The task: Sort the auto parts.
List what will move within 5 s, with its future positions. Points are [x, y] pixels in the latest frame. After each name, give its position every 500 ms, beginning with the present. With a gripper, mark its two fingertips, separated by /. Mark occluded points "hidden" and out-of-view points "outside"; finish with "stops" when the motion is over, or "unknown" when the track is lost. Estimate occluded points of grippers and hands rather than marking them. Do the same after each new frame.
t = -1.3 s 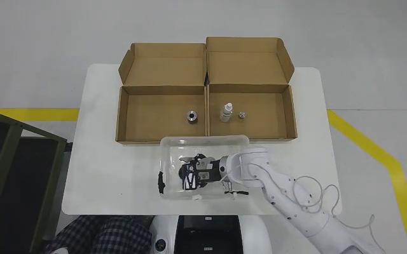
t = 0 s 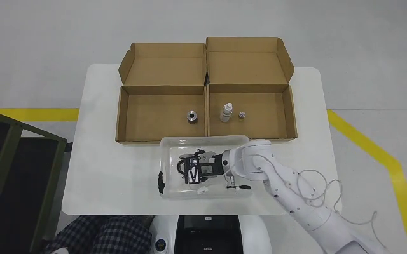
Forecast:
dark hollow metal cylinder: [184, 167] [190, 156] [195, 146] [199, 139] [202, 133] [203, 128] [197, 124] [188, 120] [180, 117] [177, 118] [176, 119]
robot's right gripper: [183, 178]/[182, 159] [188, 167]/[188, 145] [191, 160]/[193, 135] [194, 154]/[196, 128] [197, 148]/[200, 121] [197, 142]/[202, 114] [192, 137]/[195, 113] [182, 134]/[186, 114] [174, 127]/[178, 109] [171, 129]/[175, 113] [171, 129]/[175, 113]

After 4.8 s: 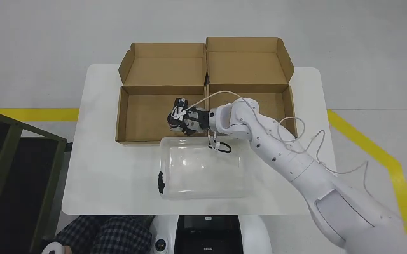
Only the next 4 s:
robot's right gripper: [171, 130]/[175, 114] [171, 129]/[175, 113] [173, 128]/[177, 112] [171, 131]/[178, 103] [170, 122]/[179, 90] [200, 121]/[221, 80] [241, 123]/[271, 89] [269, 132]/[304, 107] [289, 140]/[328, 119]

